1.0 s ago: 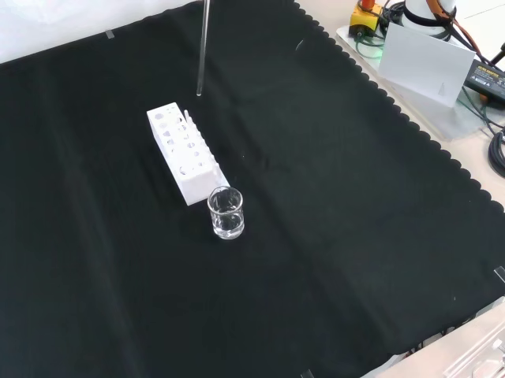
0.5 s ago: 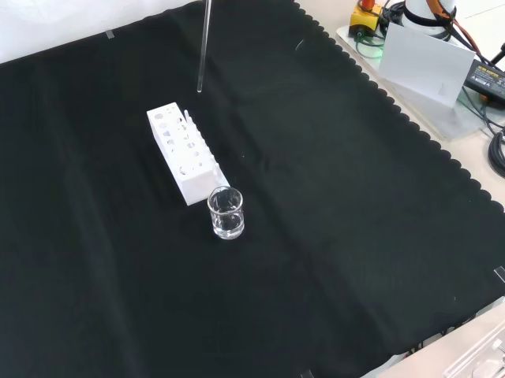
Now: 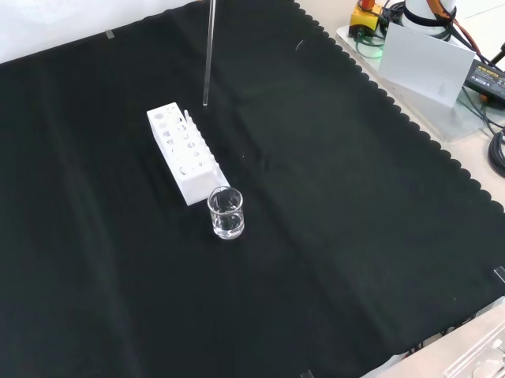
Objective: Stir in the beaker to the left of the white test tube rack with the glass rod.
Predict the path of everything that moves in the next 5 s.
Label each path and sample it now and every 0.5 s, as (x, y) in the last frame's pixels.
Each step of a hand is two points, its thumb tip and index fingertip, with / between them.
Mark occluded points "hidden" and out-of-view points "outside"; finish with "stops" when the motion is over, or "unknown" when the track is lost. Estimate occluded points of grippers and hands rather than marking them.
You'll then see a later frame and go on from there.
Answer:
glass stirring rod: (210, 40) (221, 67) (231, 91) (235, 110) (233, 123) (229, 134) (224, 139) (224, 148) (222, 159) (221, 169) (231, 173)
white five-fingered robot hand: outside (230, 25)/(228, 17) (236, 42)/(233, 34) (240, 63)/(237, 55) (238, 77)/(234, 69) (233, 89)/(230, 82) (230, 95)/(226, 87) (229, 107)/(225, 100) (227, 121)/(223, 114) (225, 134)/(221, 128) (237, 138)/(232, 132)

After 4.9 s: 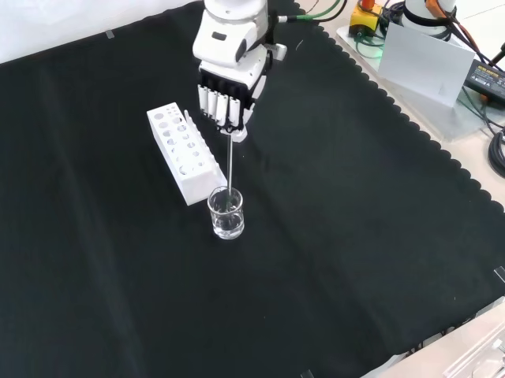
glass stirring rod: (230, 171) (238, 180) (221, 182) (212, 166) (226, 171) (235, 180) (219, 181) (208, 175) (225, 168) (235, 175) (232, 173)
white five-fingered robot hand: (235, 136)/(230, 130) (242, 146)/(238, 141) (225, 149)/(220, 143) (208, 130)/(203, 125) (227, 136)/(222, 131) (241, 146)/(235, 141) (222, 148)/(216, 143) (205, 139)/(200, 134) (226, 132)/(221, 128) (238, 141)/(233, 135) (235, 139)/(230, 134)

